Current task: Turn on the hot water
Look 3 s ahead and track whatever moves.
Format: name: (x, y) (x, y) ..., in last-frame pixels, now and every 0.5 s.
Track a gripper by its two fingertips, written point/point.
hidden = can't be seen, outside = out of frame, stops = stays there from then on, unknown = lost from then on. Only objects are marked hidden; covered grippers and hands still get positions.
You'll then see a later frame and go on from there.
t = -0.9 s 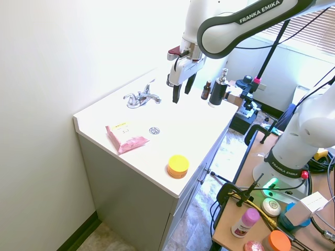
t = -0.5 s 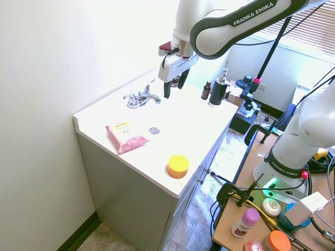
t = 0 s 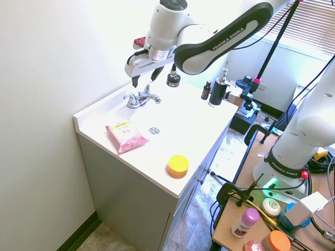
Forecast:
white robot gripper with black fingers: (135, 87)/(152, 81) (126, 91)/(144, 84) (123, 94)/(140, 87) (126, 97)/(142, 88) (131, 98)/(147, 89) (138, 98)/(153, 88) (144, 98)/(159, 87)

